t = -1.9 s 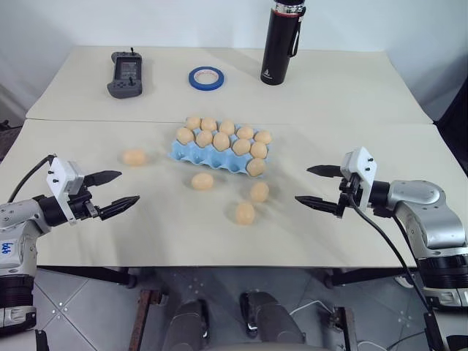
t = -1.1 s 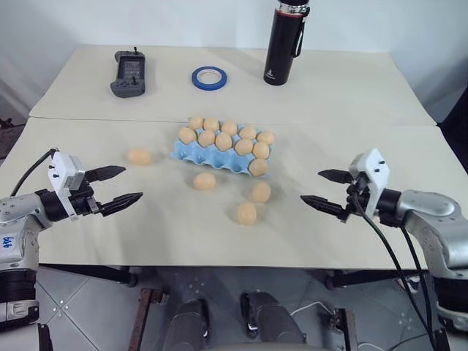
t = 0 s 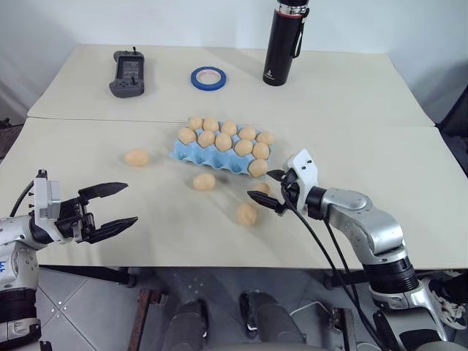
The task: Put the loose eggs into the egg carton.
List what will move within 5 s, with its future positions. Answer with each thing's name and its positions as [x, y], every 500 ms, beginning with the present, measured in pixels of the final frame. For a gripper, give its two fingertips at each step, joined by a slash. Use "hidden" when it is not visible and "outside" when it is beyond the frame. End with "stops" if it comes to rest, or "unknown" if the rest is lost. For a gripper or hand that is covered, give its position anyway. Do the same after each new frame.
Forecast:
brown egg: [261, 193] [261, 193] [261, 193] hidden [263, 195] [261, 193] [259, 195] [245, 161] [239, 158] [242, 164] [246, 165]
brown egg: [246, 214] [239, 213] [230, 212] [204, 198] [203, 197] [203, 201] [203, 199] [203, 199] [202, 200] [205, 200] [208, 199]
left gripper: [129, 185]/[138, 218] [129, 186]/[139, 218] [129, 187]/[140, 219] [124, 185]/[137, 217] [124, 186]/[137, 218] [129, 179]/[142, 212] [128, 181]/[141, 213] [128, 178]/[142, 211] [125, 177]/[141, 209] [124, 176]/[140, 208] [128, 181]/[147, 214]
right gripper: [266, 173]/[247, 192] [254, 193]/[240, 218] [242, 210]/[234, 242] [222, 198]/[209, 228] [240, 182]/[225, 210] [260, 181]/[242, 202] [263, 186]/[246, 201] [250, 153]/[231, 165] [236, 141]/[217, 161] [240, 150]/[225, 177] [254, 175]/[246, 207]

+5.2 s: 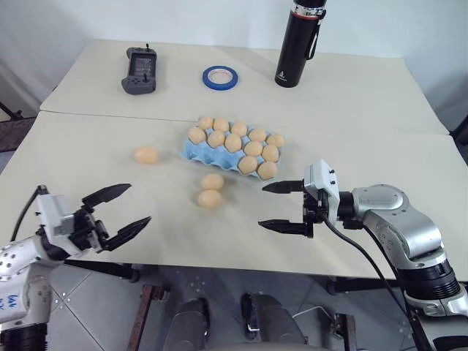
brown egg: [210, 199] [211, 198] [212, 197] [214, 197] [216, 188] [219, 173] [220, 140] [233, 156] [232, 159] [233, 159] [236, 159]
brown egg: [146, 155] [147, 155] [151, 154] [151, 154] [151, 154] [152, 154] [154, 154] [154, 154] [151, 154] [154, 154] [157, 152]
left gripper: [132, 185]/[151, 217] [184, 179]/[210, 201] [202, 181]/[230, 200] [208, 186]/[235, 204] [212, 179]/[234, 193] [215, 163]/[233, 175] [213, 132]/[233, 141] [226, 129]/[245, 145] [216, 129]/[237, 153] [183, 180]/[205, 203] [174, 194]/[199, 216]
right gripper: [262, 189]/[257, 223] [272, 181]/[266, 214] [273, 180]/[266, 212] [280, 184]/[274, 215] [281, 182]/[275, 214] [283, 181]/[277, 213] [287, 181]/[277, 212] [294, 173]/[281, 202] [298, 171]/[284, 200] [292, 173]/[281, 203] [293, 175]/[283, 205]

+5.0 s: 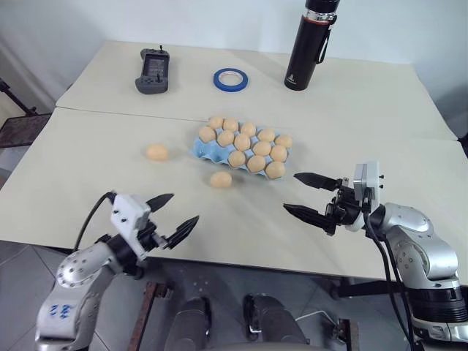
brown egg: [221, 180] [219, 180] [217, 164] [215, 145] [217, 150] stops
left gripper: [174, 194]/[199, 216] [203, 162]/[230, 176] [205, 151]/[229, 163] [206, 135]/[227, 144] [208, 129]/[231, 141] [200, 147]/[226, 165] [138, 182]/[166, 200] [90, 182]/[125, 194] [107, 145]/[138, 153] [136, 142]/[161, 151] [148, 146]/[170, 153]
right gripper: [293, 175]/[283, 205] [294, 176]/[283, 205] [295, 177]/[284, 206] [297, 178]/[286, 207] [298, 180]/[287, 208] [298, 184]/[287, 211] [298, 185]/[288, 213] [296, 181]/[287, 211] [290, 174]/[282, 206] stops

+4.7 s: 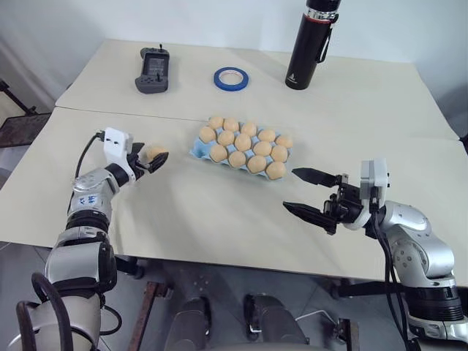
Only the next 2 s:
brown egg: [156, 153] [157, 153] [175, 151] [193, 148] [204, 147]
left gripper: [145, 143]/[168, 152] [150, 148]/[170, 153] [168, 137]/[188, 147] [185, 126]/[205, 141] [188, 110]/[208, 129]
right gripper: [292, 171]/[283, 203] [293, 175]/[284, 207] [299, 180]/[289, 212] [304, 186]/[294, 217] [308, 188]/[298, 219]

